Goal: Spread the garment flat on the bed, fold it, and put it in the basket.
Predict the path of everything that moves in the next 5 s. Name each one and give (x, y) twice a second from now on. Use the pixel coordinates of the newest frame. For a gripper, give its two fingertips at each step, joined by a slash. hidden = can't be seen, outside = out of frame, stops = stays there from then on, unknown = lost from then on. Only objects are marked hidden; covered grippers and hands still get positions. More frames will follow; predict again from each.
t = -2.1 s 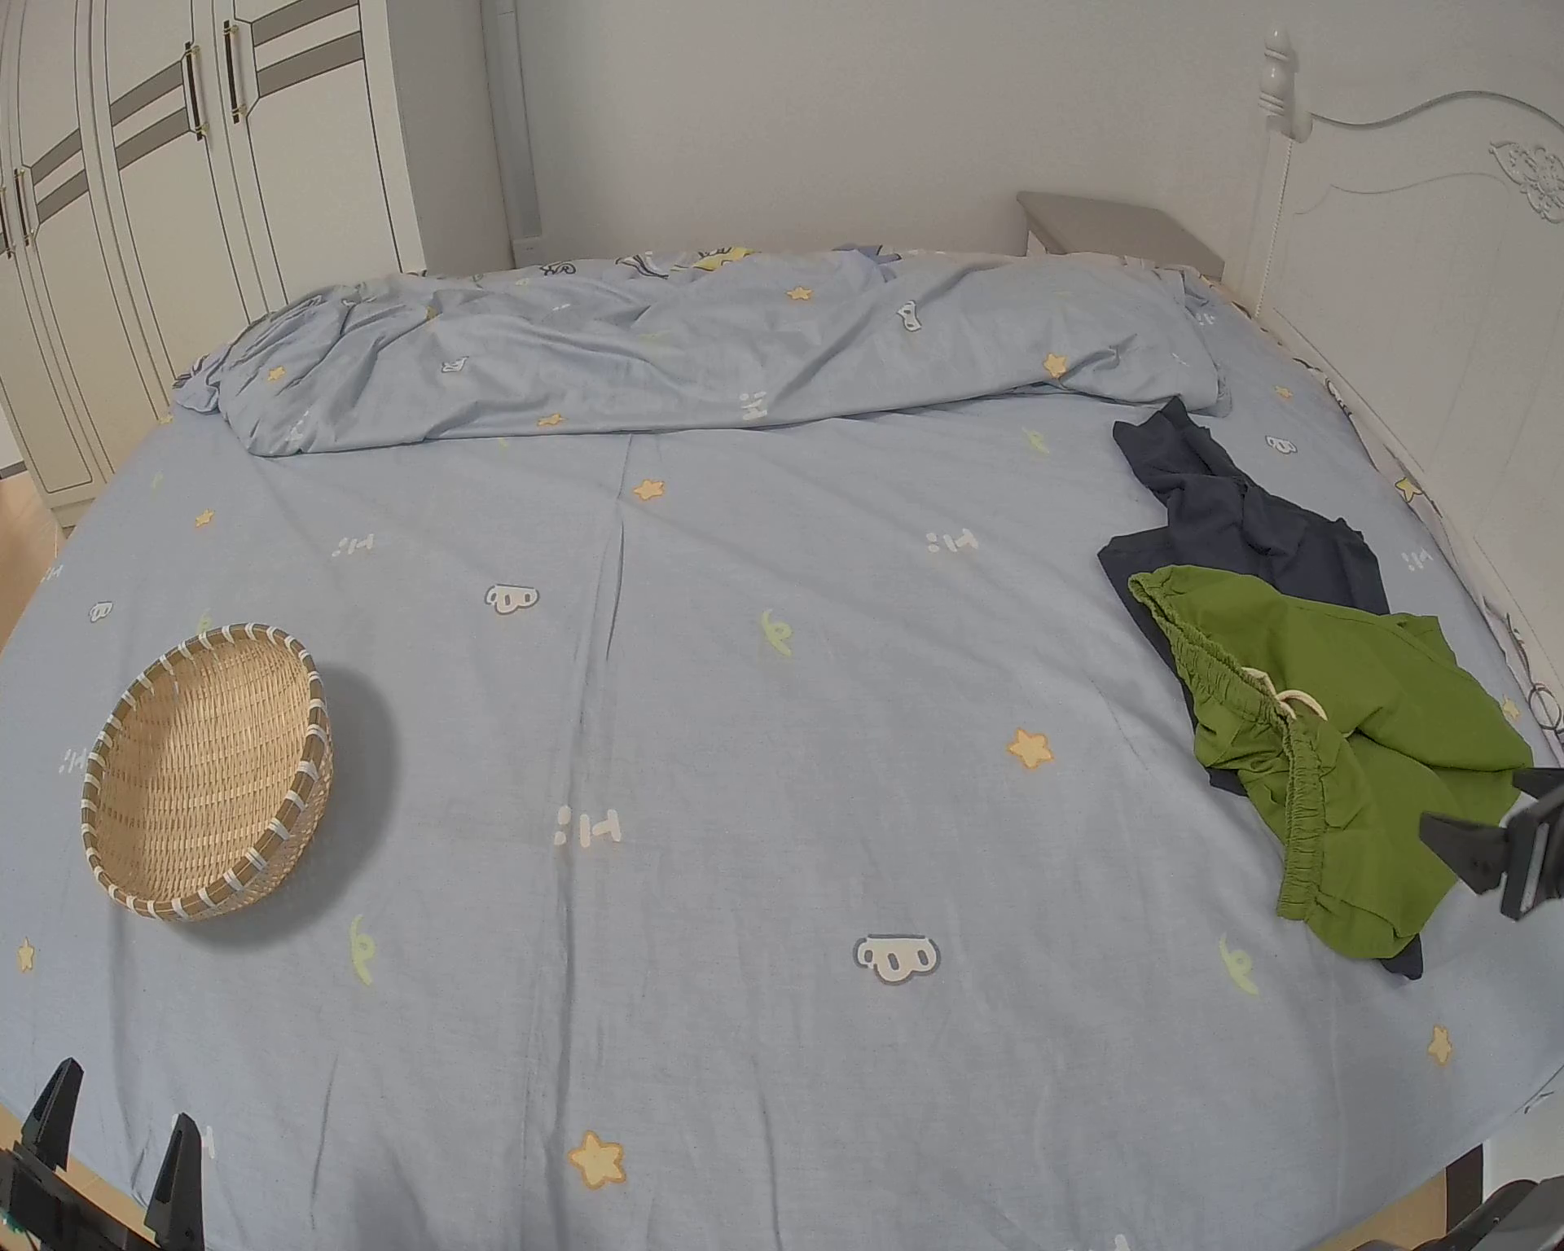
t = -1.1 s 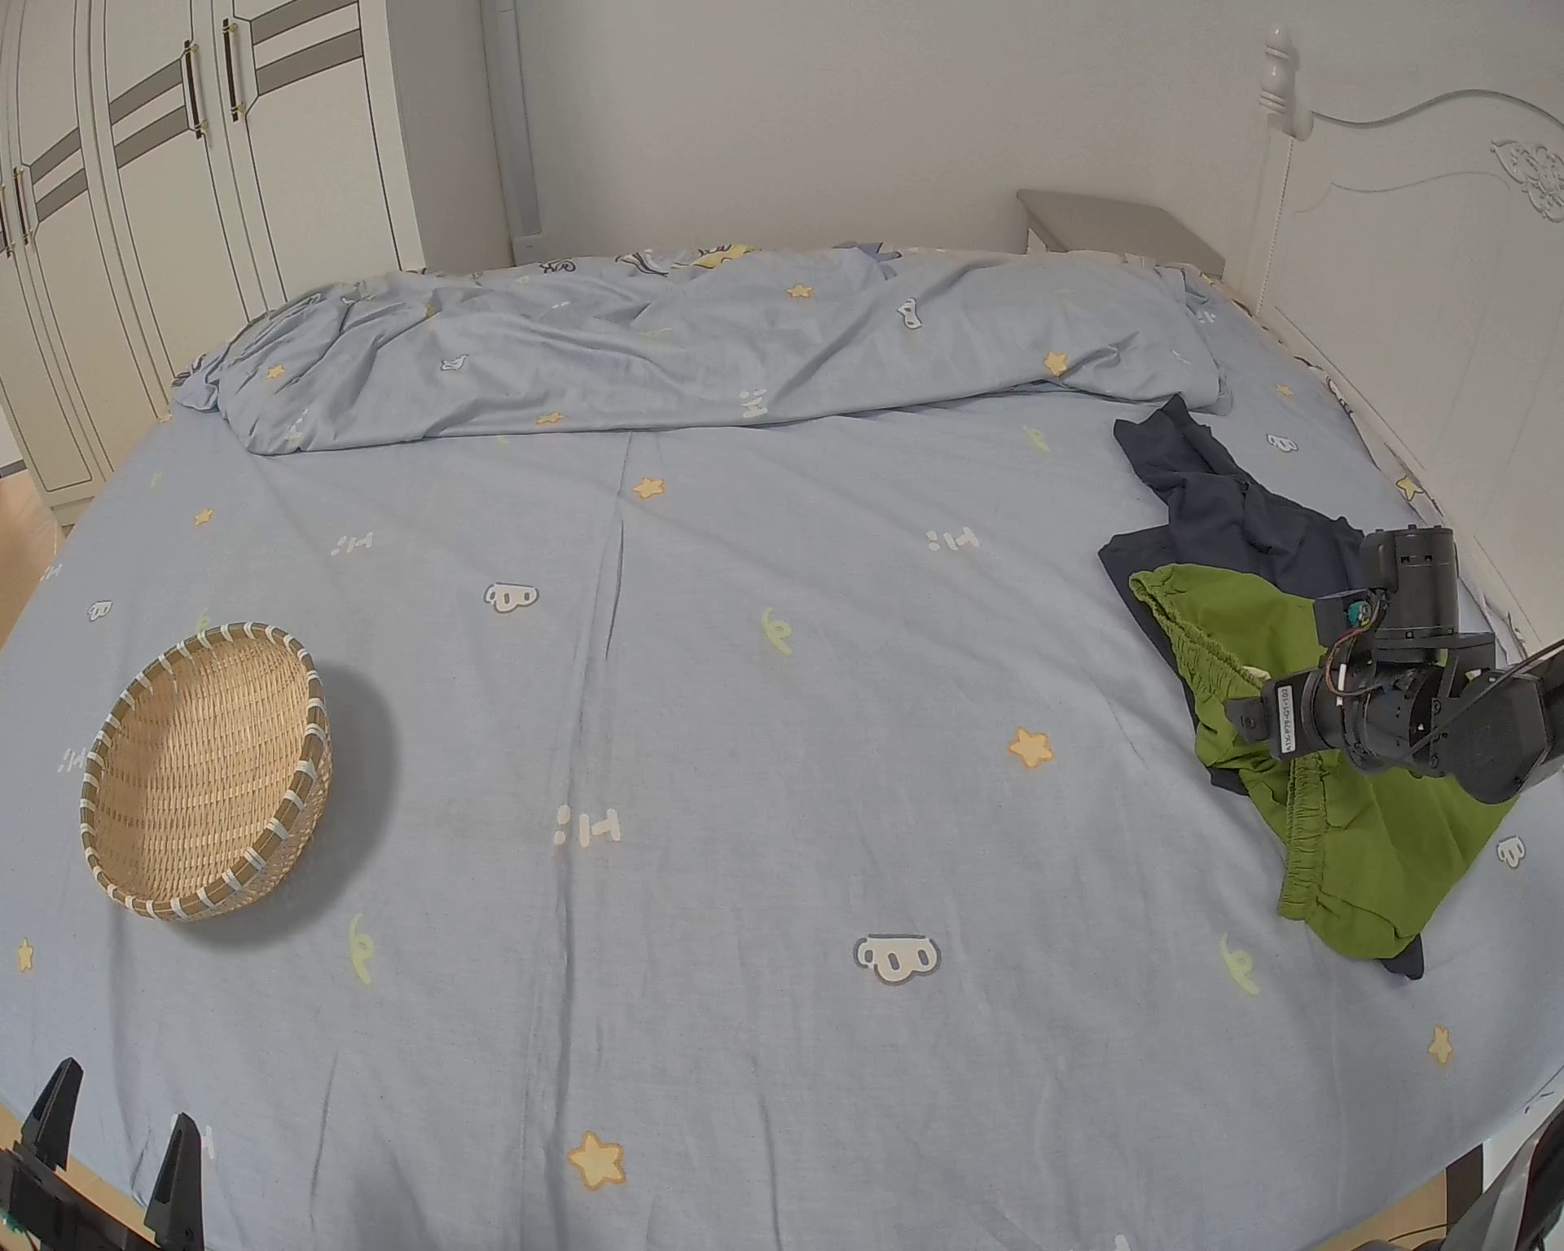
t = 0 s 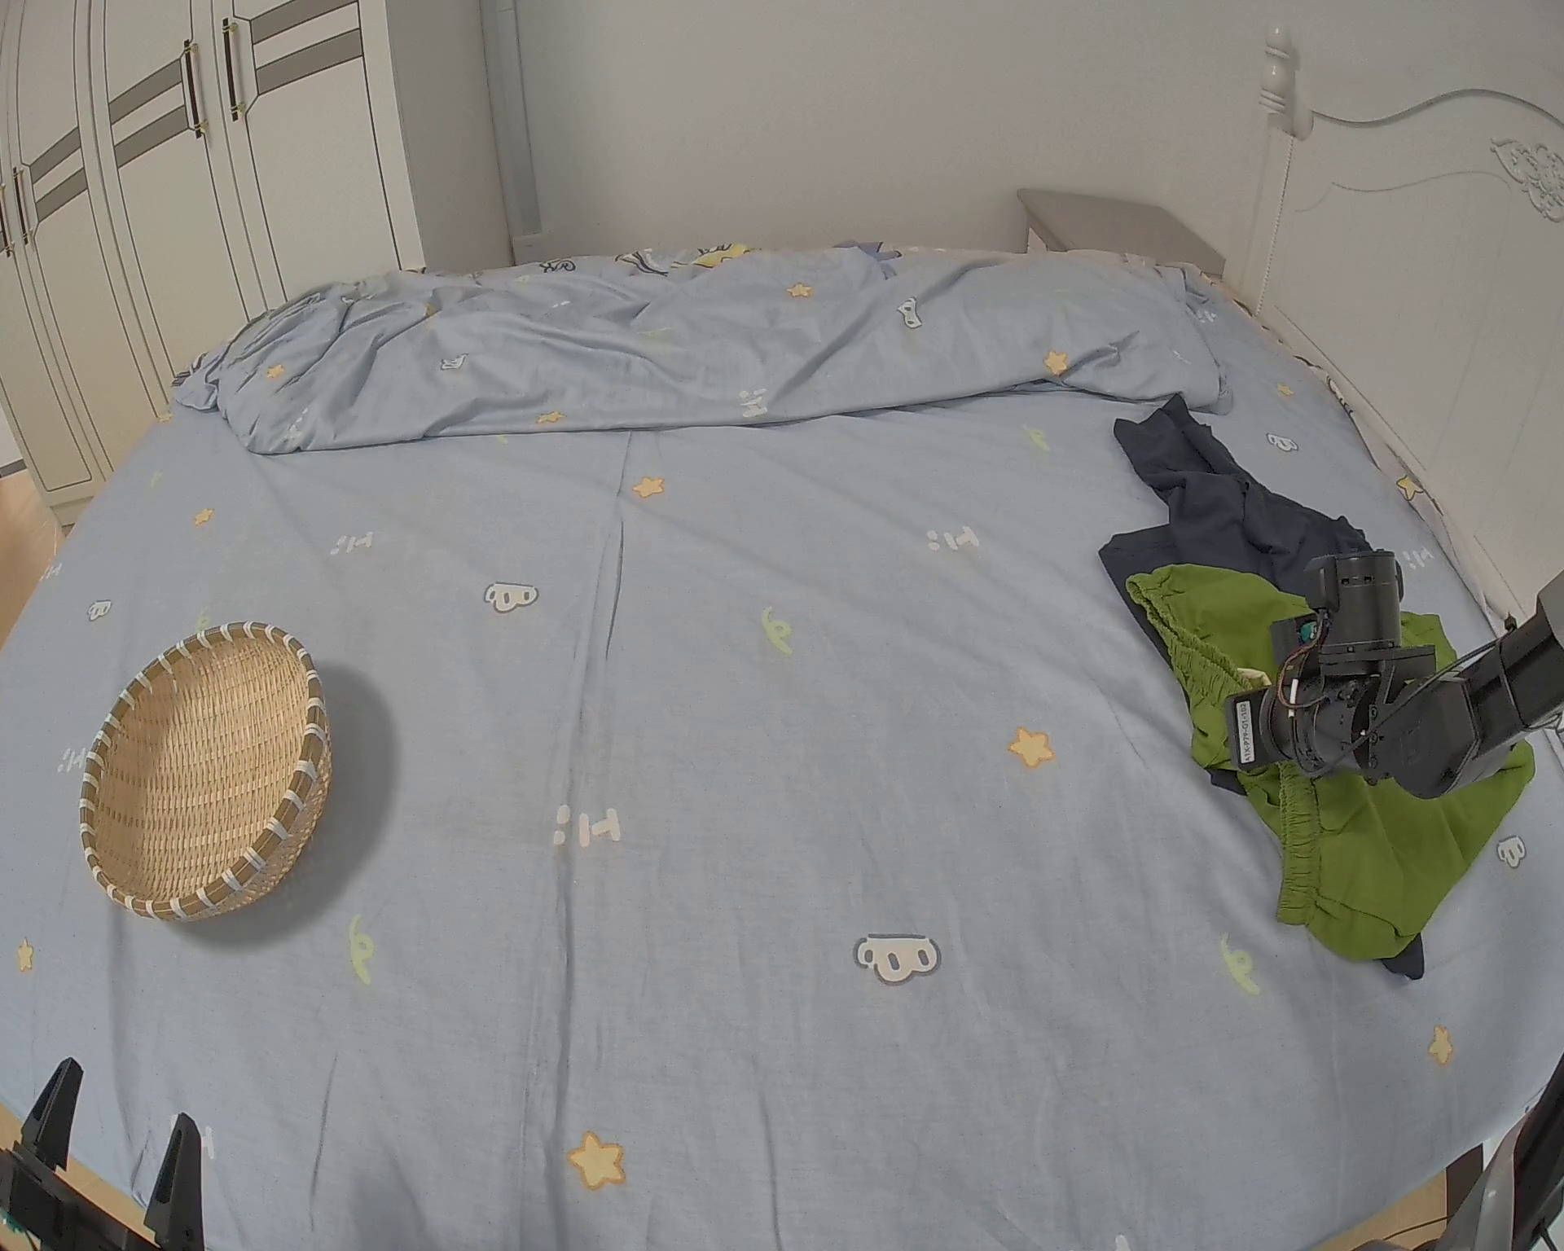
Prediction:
green drawstring shorts: (1337, 745) (1347, 749) (1225, 777) (1071, 810) (916, 843) (894, 861) (872, 879) stops
robot's left gripper: (79, 1058)/(190, 1116) (79, 1058)/(190, 1116) (79, 1058)/(190, 1116) (79, 1058)/(190, 1116) (79, 1058)/(190, 1116) (79, 1058)/(191, 1116) (79, 1058)/(191, 1116) outside/(83, 1054) (126, 899)/(178, 948) (390, 978)/(477, 1021) (478, 1047)/(548, 1108)
robot's right gripper: (1246, 709)/(1255, 706) (1233, 693)/(1242, 691) (1102, 609)/(1113, 609) (831, 567)/(846, 569) (619, 575)/(635, 579) (586, 655)/(618, 659) (554, 724)/(722, 720) (675, 589)/(849, 608) (1002, 627)/(1133, 663) (1221, 686)/(1315, 723) (1239, 687)/(1329, 722)

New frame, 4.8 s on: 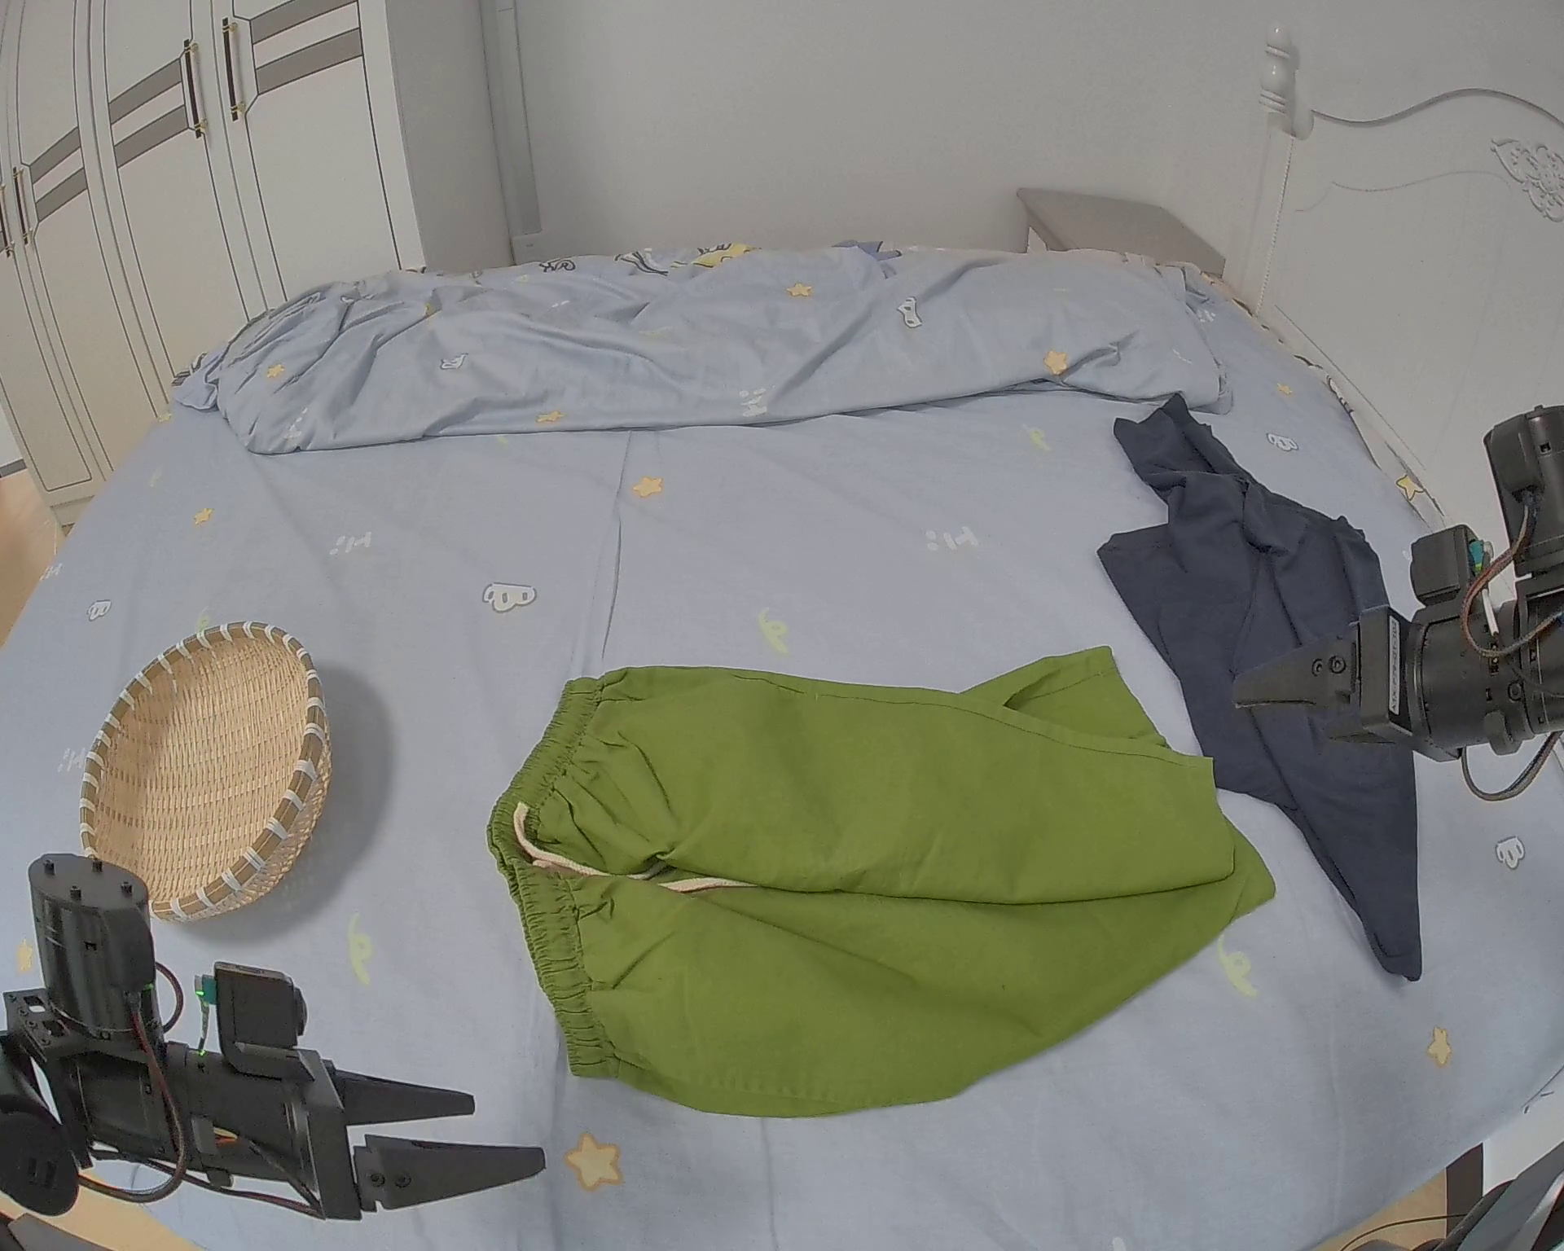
green drawstring shorts: (868, 882) (868, 882) (868, 882) (868, 882) (868, 882) (863, 884) (858, 888) (836, 894) (803, 903) stops
robot's left gripper: (470, 1096)/(535, 1157) (519, 993)/(591, 1053) (542, 1001)/(614, 1053) (557, 972)/(627, 1022) (587, 986)/(657, 1037) (598, 1023)/(659, 1075) (619, 1081)/(626, 1086) (523, 1076)/(530, 1079) (463, 1081)/(469, 1084) stops
robot's right gripper: (1239, 692)/(1330, 727) (1237, 691)/(1327, 724) (1236, 697)/(1325, 729) (1231, 702)/(1321, 734) (1228, 708)/(1318, 739) (1224, 700)/(1314, 731) (1228, 697)/(1317, 729) (1226, 763)/(1309, 792) (1247, 839)/(1306, 877) (1205, 920)/(1243, 959) (1180, 954)/(1224, 976)

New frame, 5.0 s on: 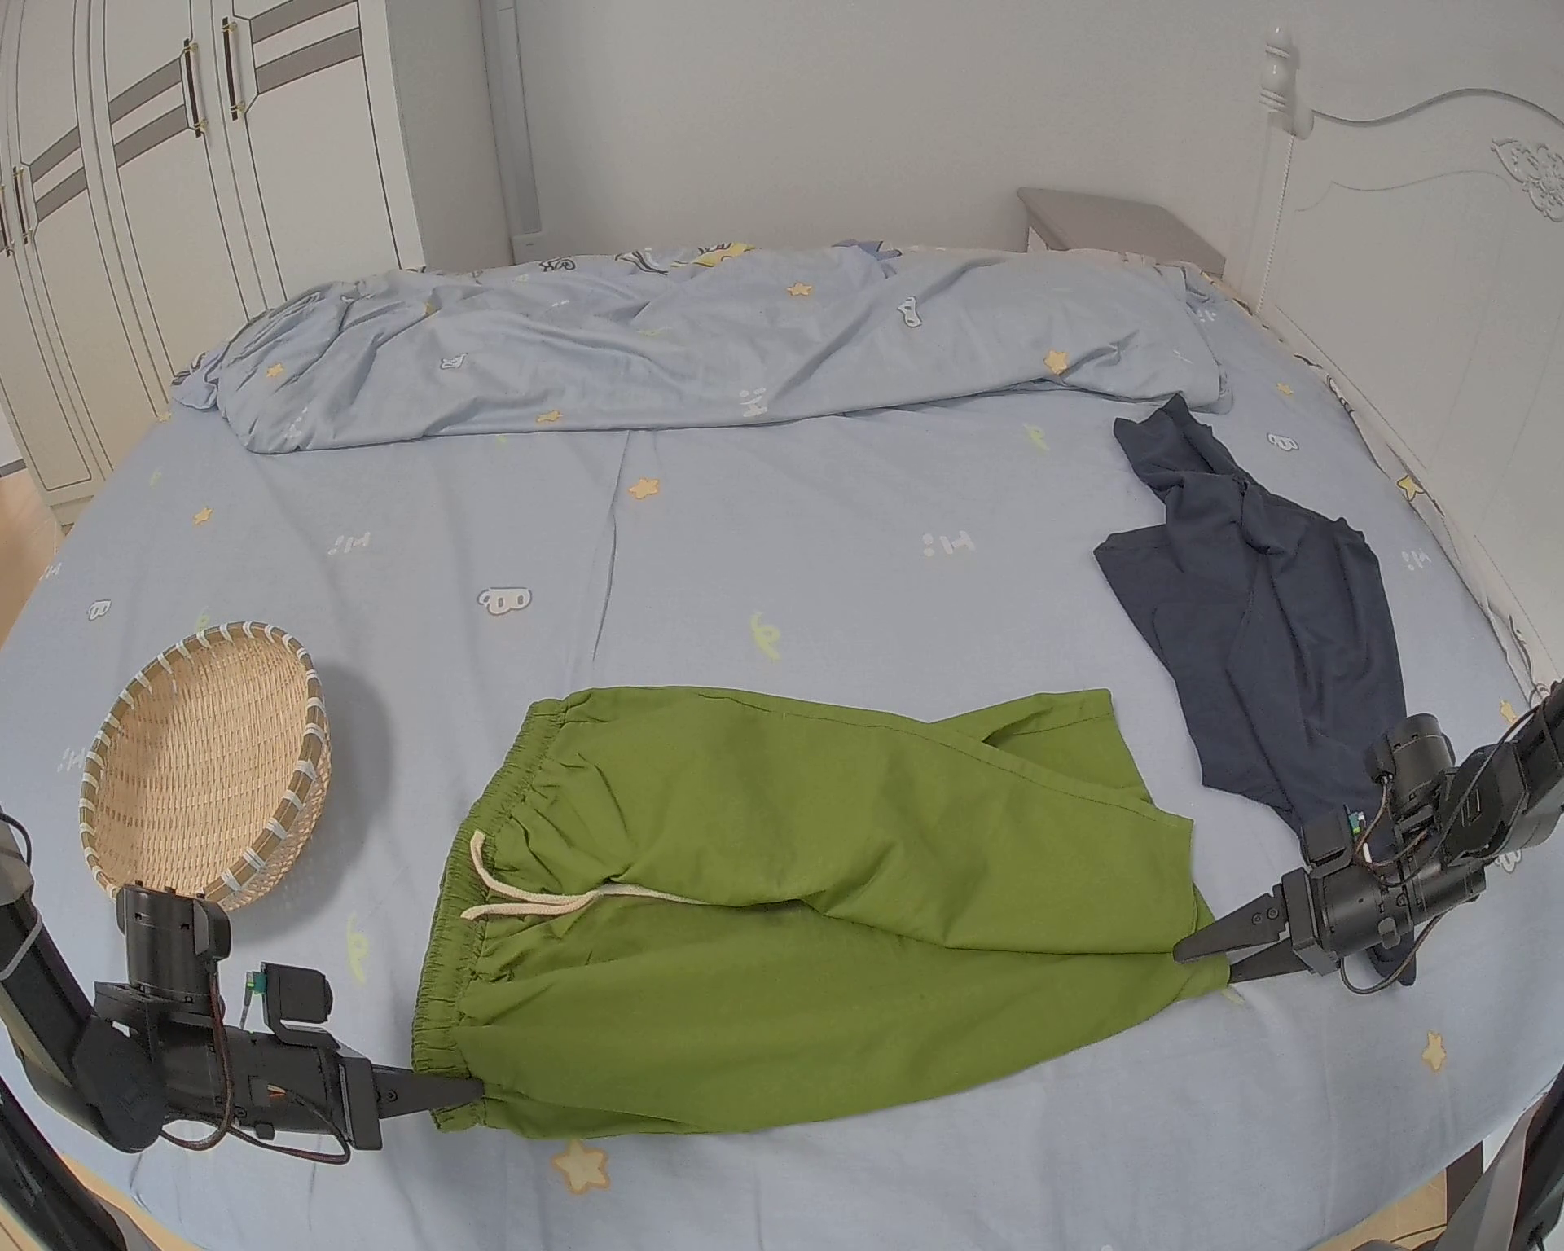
green drawstring shorts: (799, 904) (799, 904) (801, 903) (794, 920) (778, 965) (774, 996) stops
robot's left gripper: (471, 1081)/(478, 1085) (472, 1081)/(478, 1085) (472, 1081)/(478, 1084) (454, 1075)/(461, 1077) (410, 1110)/(416, 1111) (406, 1138)/(412, 1140) (392, 1140)/(449, 1154) (325, 1028)/(380, 1023) (302, 765)/(376, 717) (446, 721)/(527, 679) (502, 783)/(581, 748)
robot's right gripper: (1180, 954)/(1224, 976) (1166, 955)/(1208, 966) (1193, 966)/(1201, 970) (1220, 960)/(1223, 962) (1212, 1085)/(1216, 1084) (1209, 1112)/(1214, 1111) (1179, 1134)/(1226, 1122) (1204, 1024)/(1258, 1017) (1232, 863)/(1290, 872) (1176, 818)/(1256, 827) (1163, 822)/(1243, 831)

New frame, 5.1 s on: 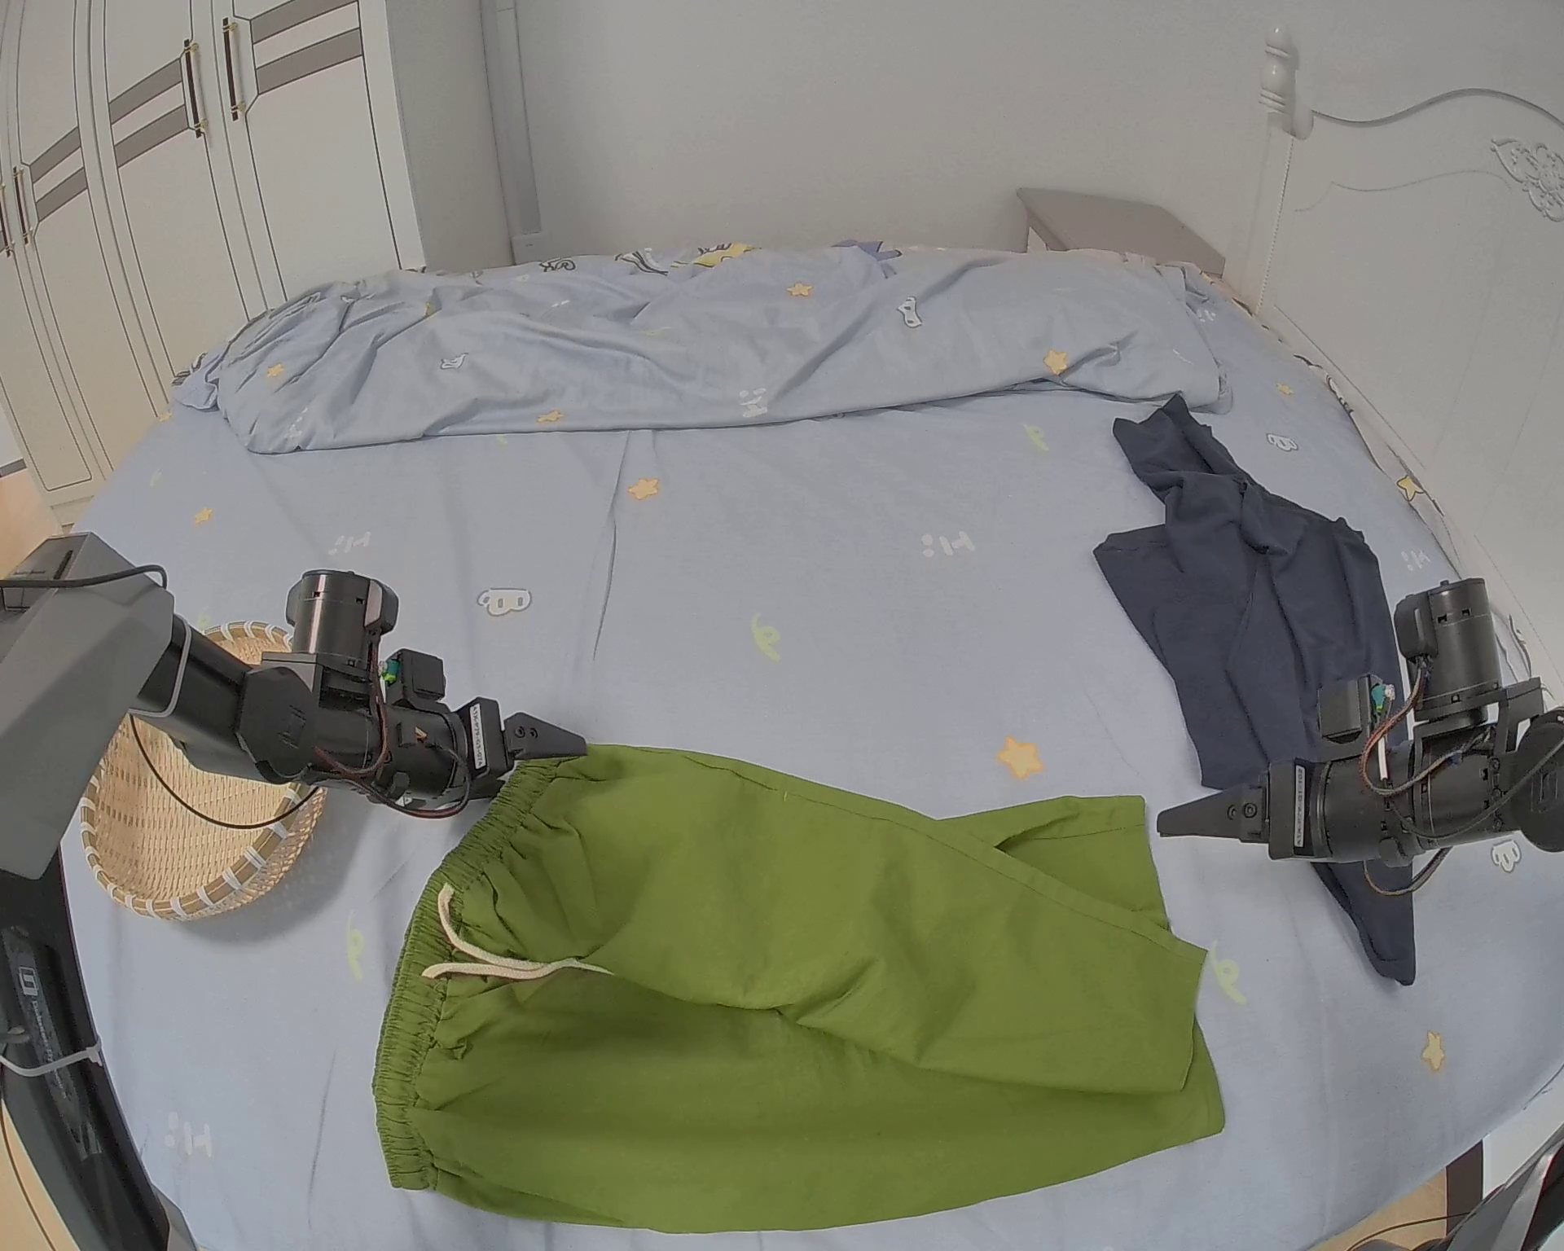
green drawstring shorts: (779, 1002) (779, 1002) (772, 990) (772, 987) (772, 987) (772, 987) (772, 987) (779, 970) stops
robot's left gripper: (506, 784)/(584, 750) (540, 777)/(548, 774) (518, 743)/(526, 739) (518, 735)/(526, 731) (519, 734)/(527, 731) (520, 734)/(528, 730) (520, 734)/(527, 730) (509, 720)/(516, 716) (500, 711)/(508, 708) stops
robot's right gripper: (1163, 823)/(1243, 831) (1166, 826)/(1246, 835) (1169, 880)/(1250, 887) (1141, 934)/(1221, 941) (1119, 944)/(1197, 951) (1119, 933)/(1187, 948) (1168, 940)/(1172, 941) (1185, 881)/(1190, 882) (1204, 841)/(1211, 841) (1146, 944)/(1183, 939) (1120, 948)/(1210, 938)

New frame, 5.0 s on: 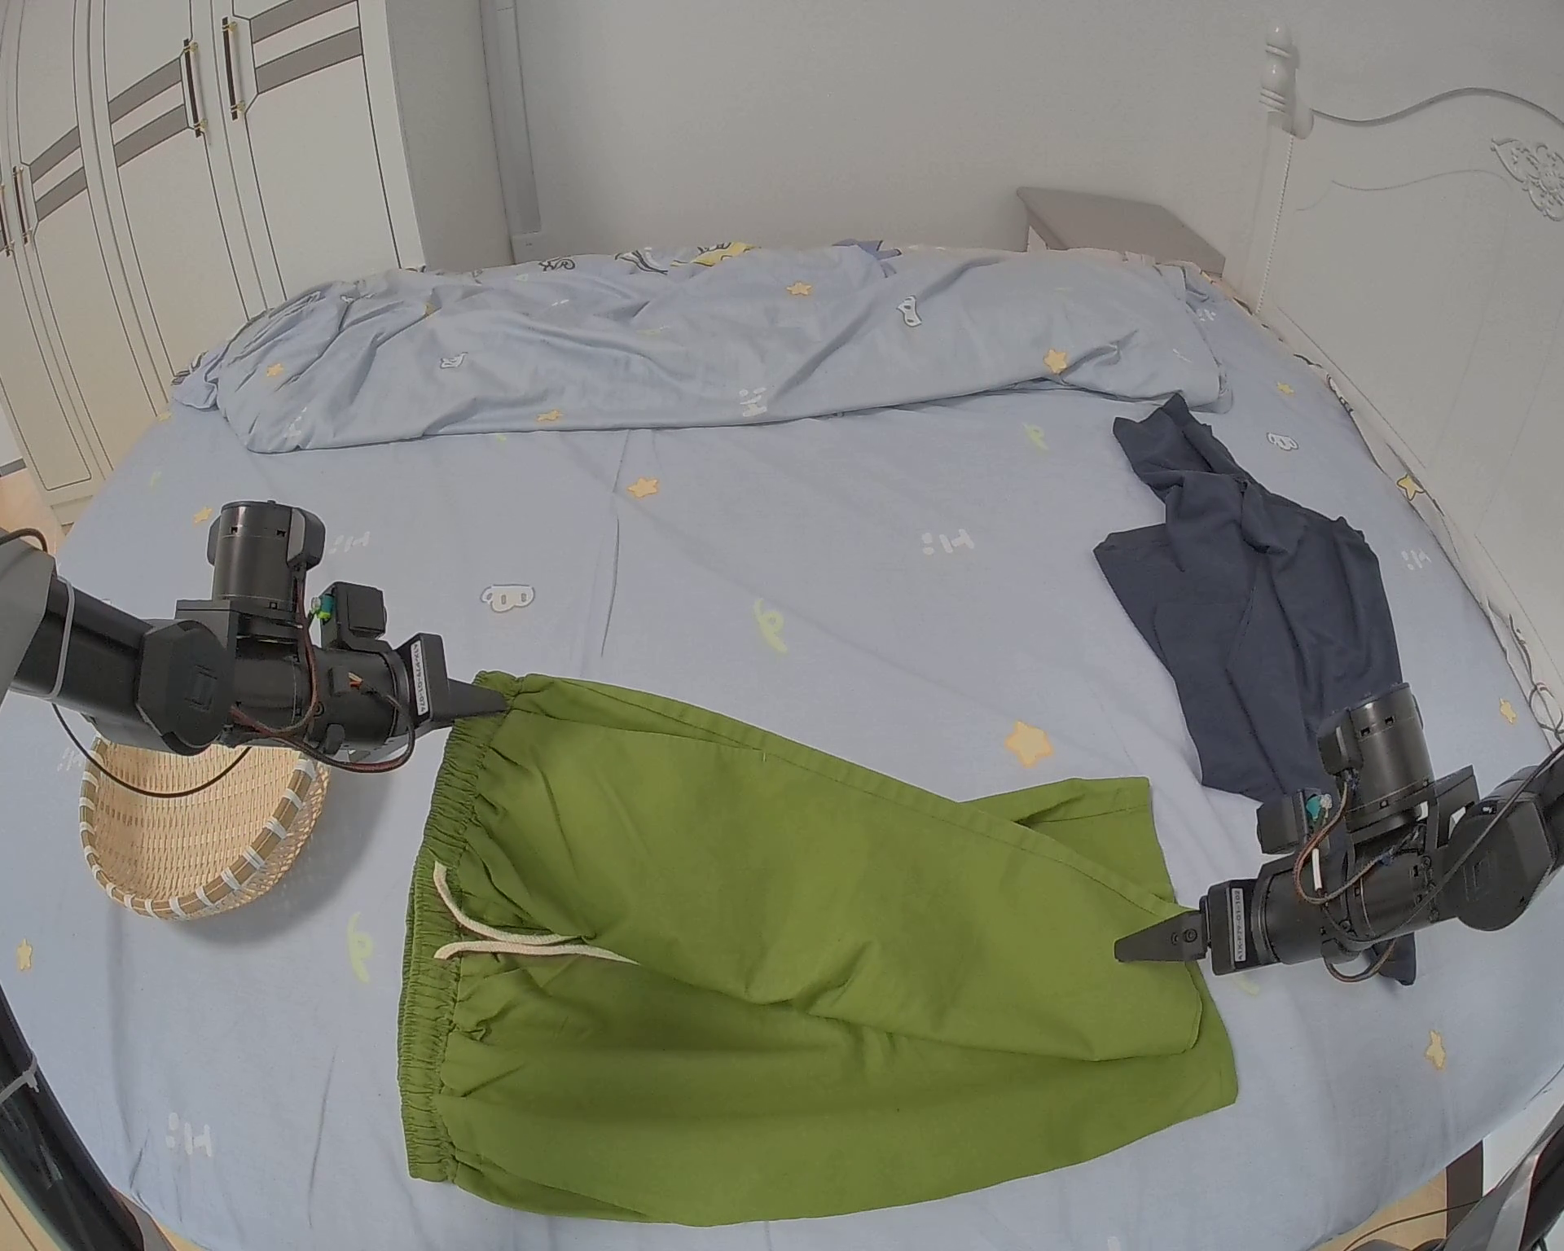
green drawstring shorts: (779, 968) (779, 968) (779, 968) (779, 968) (779, 968) (779, 968) (779, 964) (795, 910) (797, 869) (797, 853) (797, 842)
robot's left gripper: (492, 705)/(500, 701) (493, 704)/(500, 701) (493, 705)/(501, 701) (494, 705)/(501, 701) (493, 705)/(501, 701) (493, 704)/(501, 701) (485, 700)/(493, 697) (433, 664)/(440, 660) (407, 626)/(414, 621) (406, 636)/(413, 632) (401, 646)/(408, 643)
robot's right gripper: (1120, 948)/(1210, 938) (1099, 923)/(1188, 915) (1099, 927)/(1187, 919) (1101, 920)/(1189, 912) (1107, 923)/(1189, 915) (1152, 921)/(1158, 921) (1158, 859)/(1164, 859) (1165, 646)/(1171, 646) (1118, 551)/(1125, 550) (1094, 488)/(1101, 488) (1088, 451)/(1094, 450)

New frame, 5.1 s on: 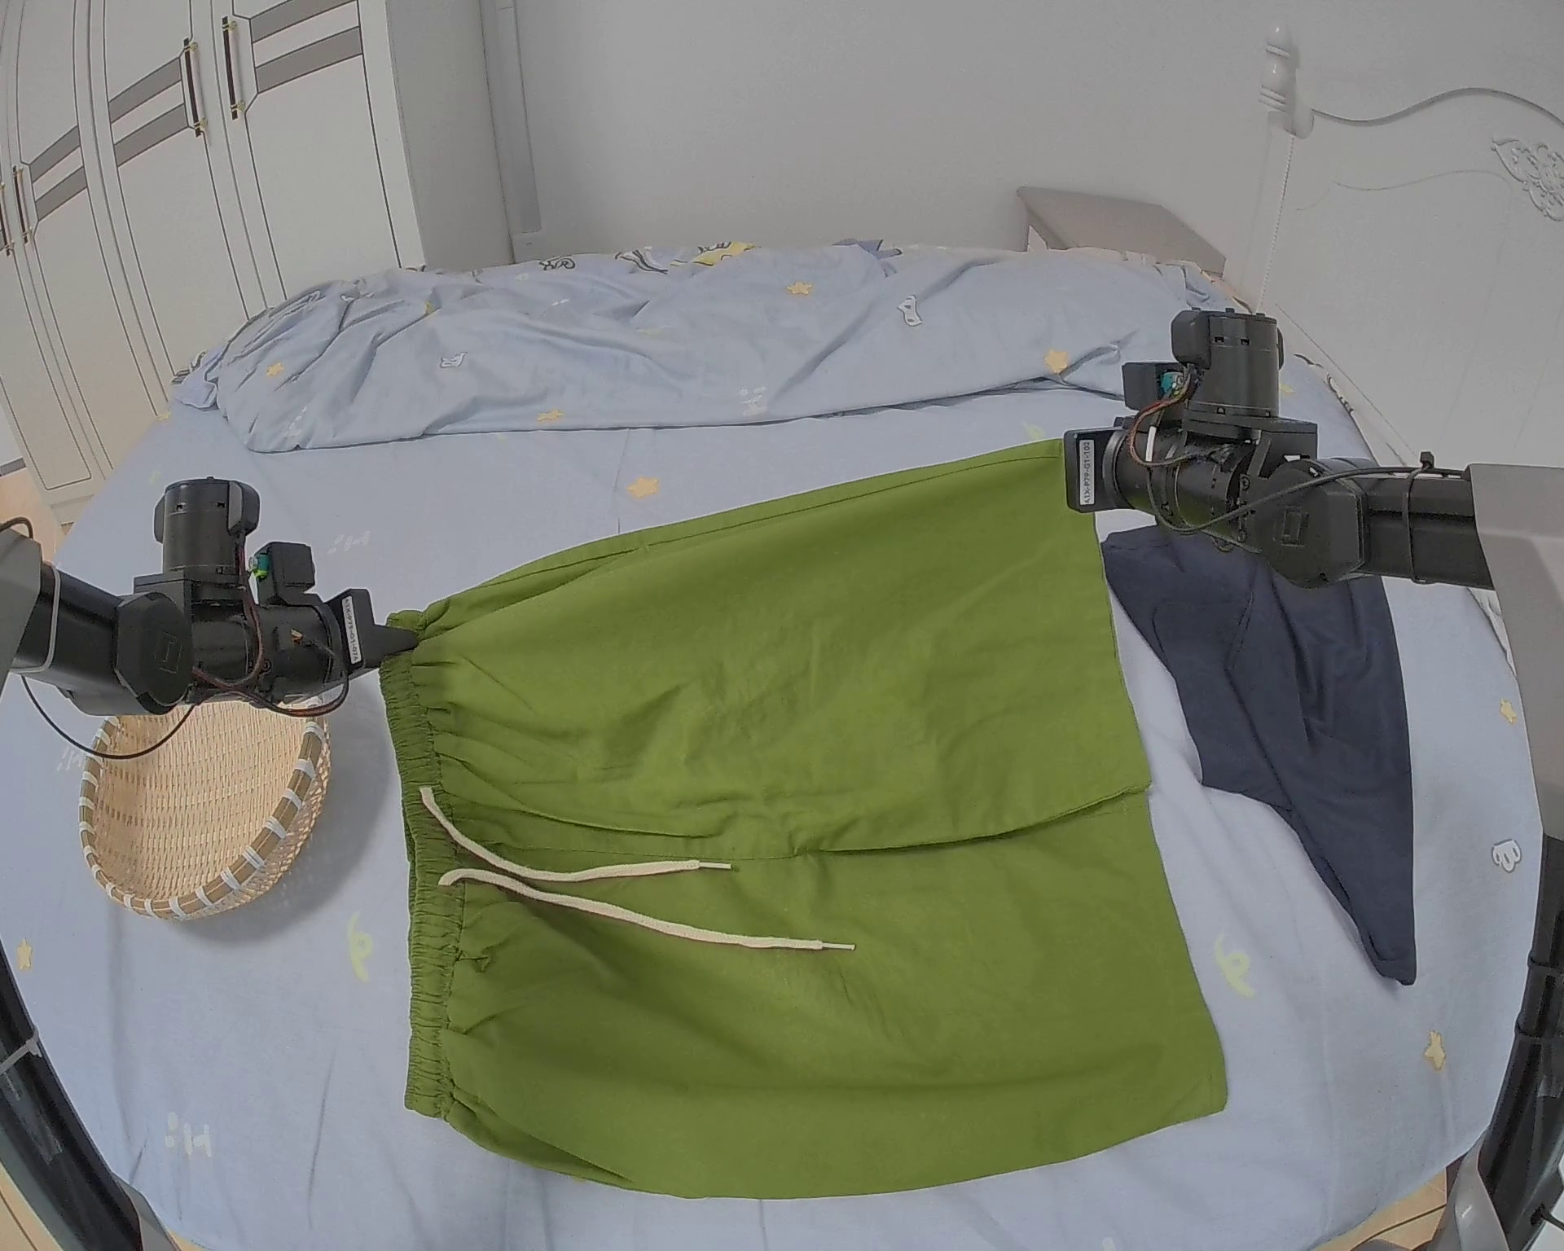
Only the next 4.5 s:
green drawstring shorts: (797, 841) (791, 835) (789, 844) (791, 853) (800, 881) stops
robot's left gripper: (398, 645)/(406, 642) (392, 650)/(400, 647) (396, 658)/(404, 656) (389, 652)/(435, 636) (384, 643)/(468, 615) (377, 782)/(462, 736) (397, 1058)/(457, 1019) (401, 1104)/(463, 1075) (423, 1078)/(485, 1052) (448, 1067)/(480, 1056)
robot's right gripper: (1088, 448)/(1094, 447) (1072, 435)/(1079, 434) (1067, 475)/(1074, 475) (1042, 499)/(1080, 495) (1009, 504)/(1111, 497) (1090, 622)/(1195, 639) (1172, 833)/(1261, 857) (1182, 849)/(1269, 872) stops

